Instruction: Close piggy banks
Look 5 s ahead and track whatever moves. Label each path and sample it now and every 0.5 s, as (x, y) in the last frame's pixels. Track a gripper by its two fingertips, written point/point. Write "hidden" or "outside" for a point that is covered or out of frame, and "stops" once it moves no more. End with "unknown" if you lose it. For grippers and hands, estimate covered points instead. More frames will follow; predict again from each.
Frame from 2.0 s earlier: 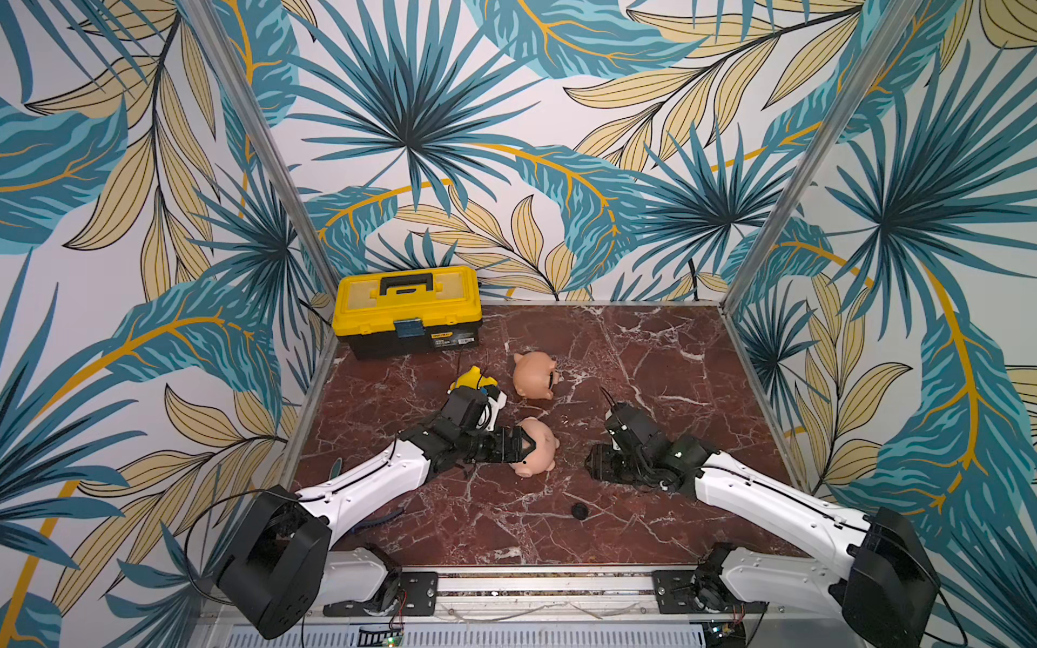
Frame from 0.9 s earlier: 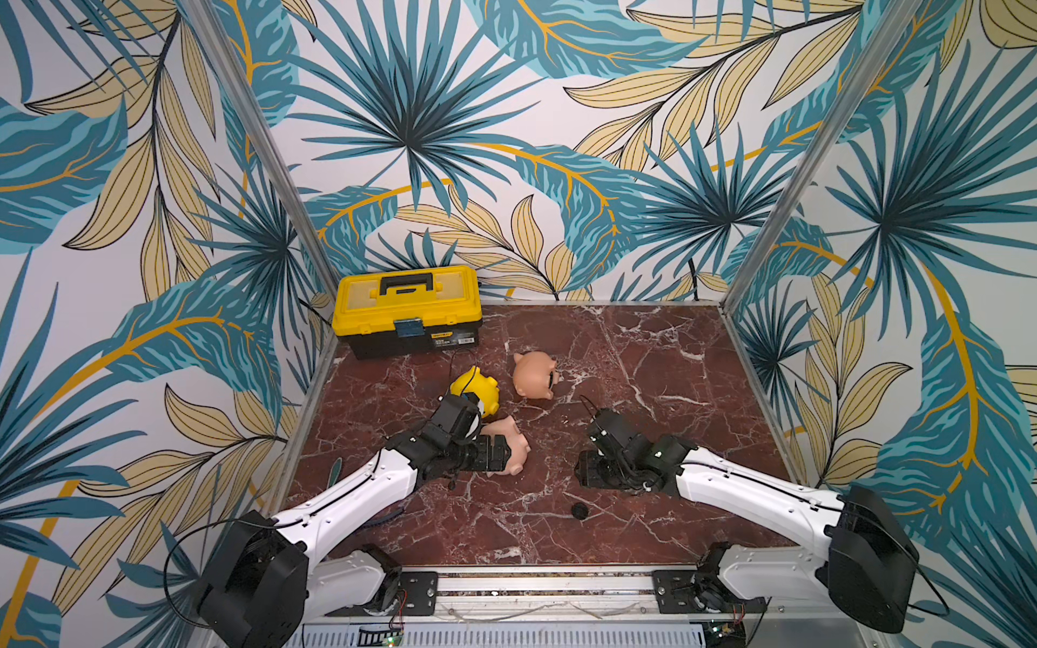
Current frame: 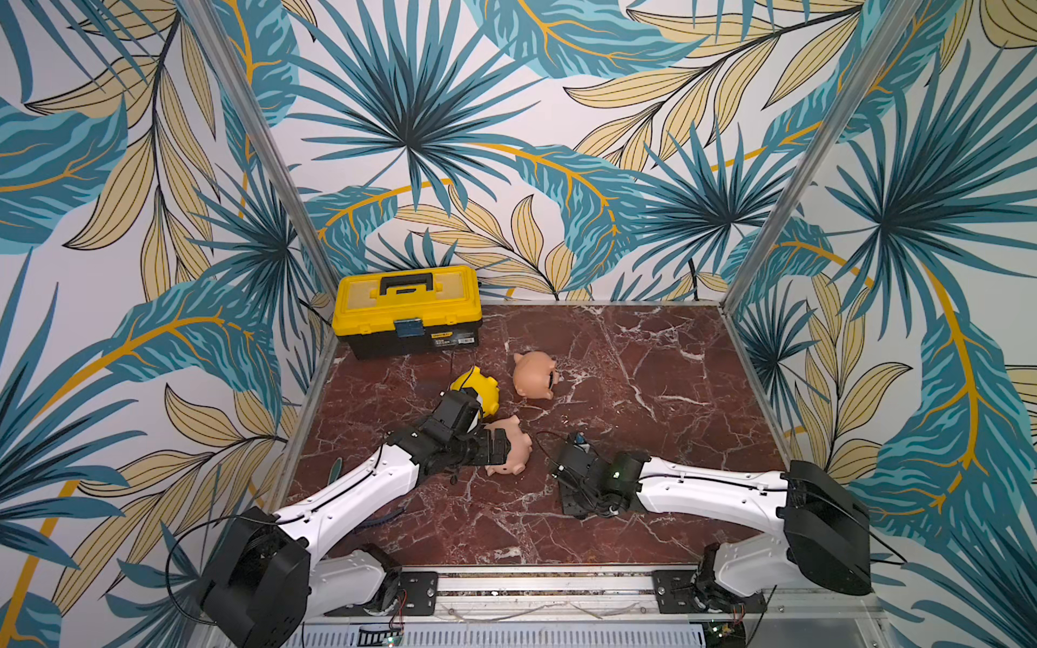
robot's left gripper: (472, 450)/(509, 447) (472, 451)/(509, 447) (473, 449)/(510, 446) (473, 449)/(510, 446) (475, 451)/(512, 445) (478, 456)/(516, 442) (482, 451)/(520, 436) (486, 447)/(523, 432) stops
robot's right gripper: (566, 498)/(576, 497) (572, 507)/(580, 506) (576, 511)/(582, 510) (579, 512)/(580, 512) (577, 505)/(577, 505) (568, 465)/(568, 465) (568, 459)/(569, 459) stops

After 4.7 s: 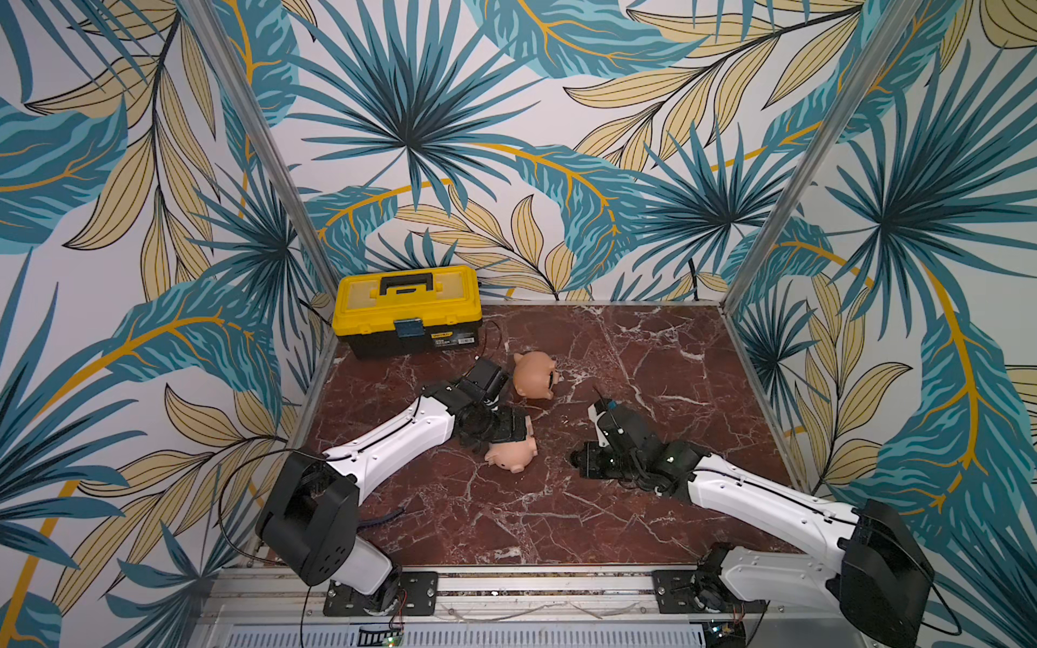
black round plug: (575, 458) (575, 460) (573, 456) (569, 452) (562, 450) (556, 450) stops
robot's left gripper: (486, 439)/(525, 432) (489, 445)/(528, 434) (500, 442)/(536, 437) (514, 441)/(546, 443) stops
robot's right gripper: (576, 458)/(576, 458) (576, 459)/(576, 459) (578, 460)/(578, 460) (569, 447)/(569, 447) (565, 447)/(565, 447) (563, 450)/(563, 450) (556, 455)/(556, 455) stops

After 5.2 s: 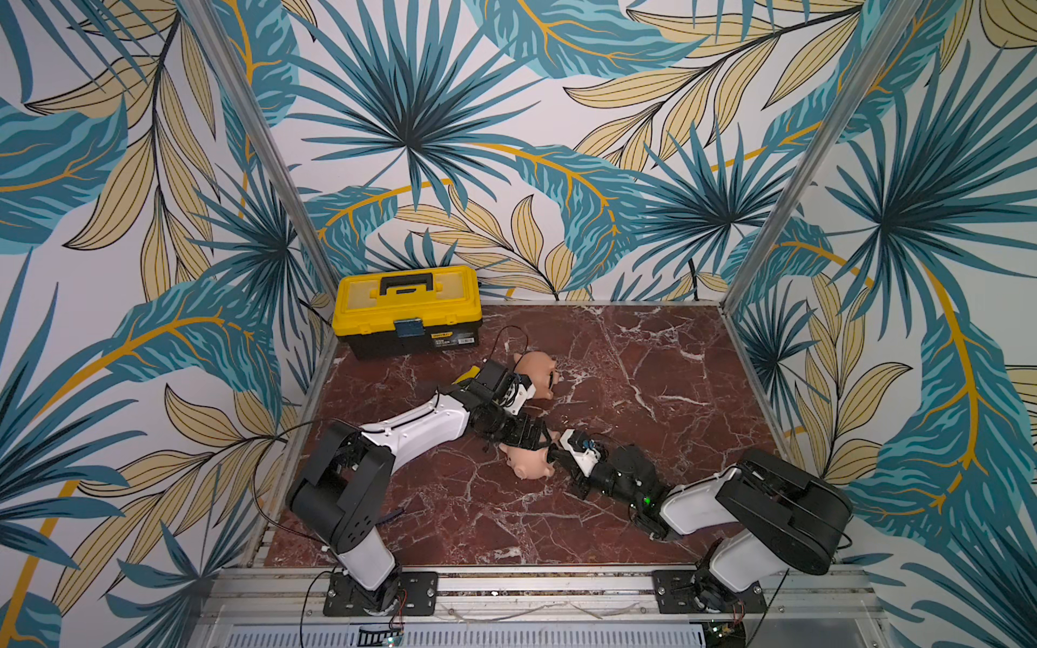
light pink piggy bank: (530, 452) (530, 452) (530, 450) (529, 449) (528, 447) (527, 443) (527, 441) (530, 441) (543, 441) (560, 428) (575, 418)
robot's left gripper: (519, 439)/(550, 444) (519, 439)/(550, 444) (520, 439)/(551, 443) (519, 436)/(551, 440) (519, 434)/(550, 438) (518, 430)/(549, 435) (517, 429)/(549, 433) (519, 428)/(552, 432) (531, 429)/(564, 432) (544, 416)/(579, 418) (563, 389)/(598, 390)
robot's right gripper: (553, 454)/(553, 454) (552, 453)/(552, 453) (550, 452)/(550, 451) (549, 449)/(550, 449) (549, 446)/(549, 446) (547, 441)/(548, 441) (547, 440)/(547, 440) (550, 439)/(554, 441) (566, 442)/(577, 445) (598, 440)/(611, 443) (610, 435)/(624, 439)

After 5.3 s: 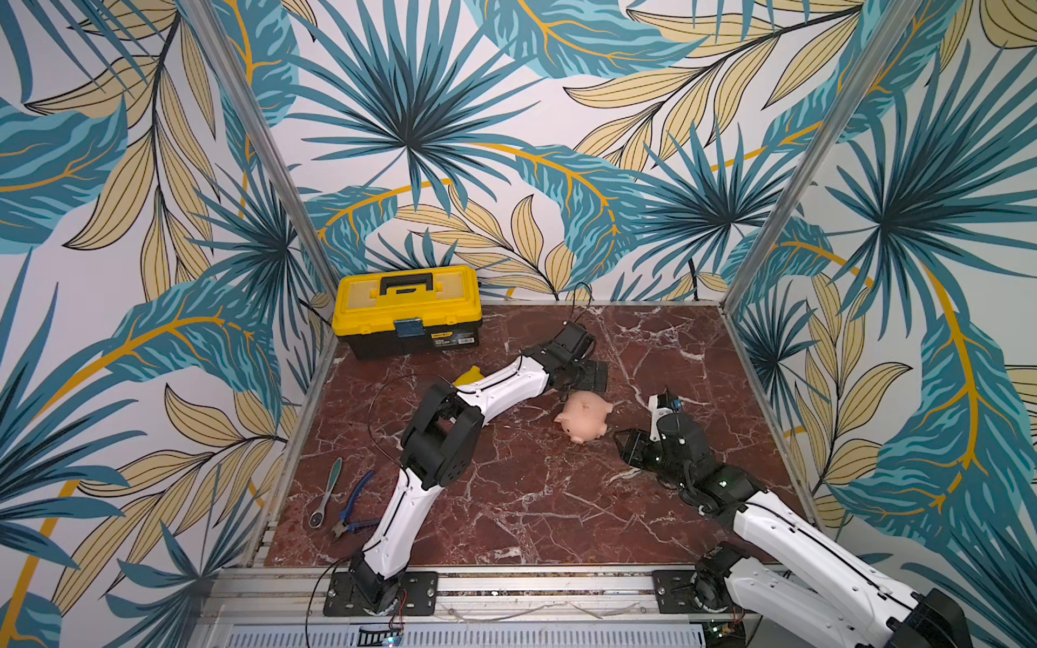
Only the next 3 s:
robot's left gripper: (572, 379)/(607, 380) (569, 350)/(606, 356) (437, 348)/(479, 345) (358, 394)/(400, 380) (373, 389)/(414, 381) (381, 393)/(421, 388) (381, 393)/(421, 388)
robot's right gripper: (614, 434)/(629, 438) (627, 423)/(649, 429) (662, 383)/(706, 396) (672, 379)/(714, 390) (668, 389)/(709, 395) (661, 383)/(701, 388) (661, 383)/(701, 387)

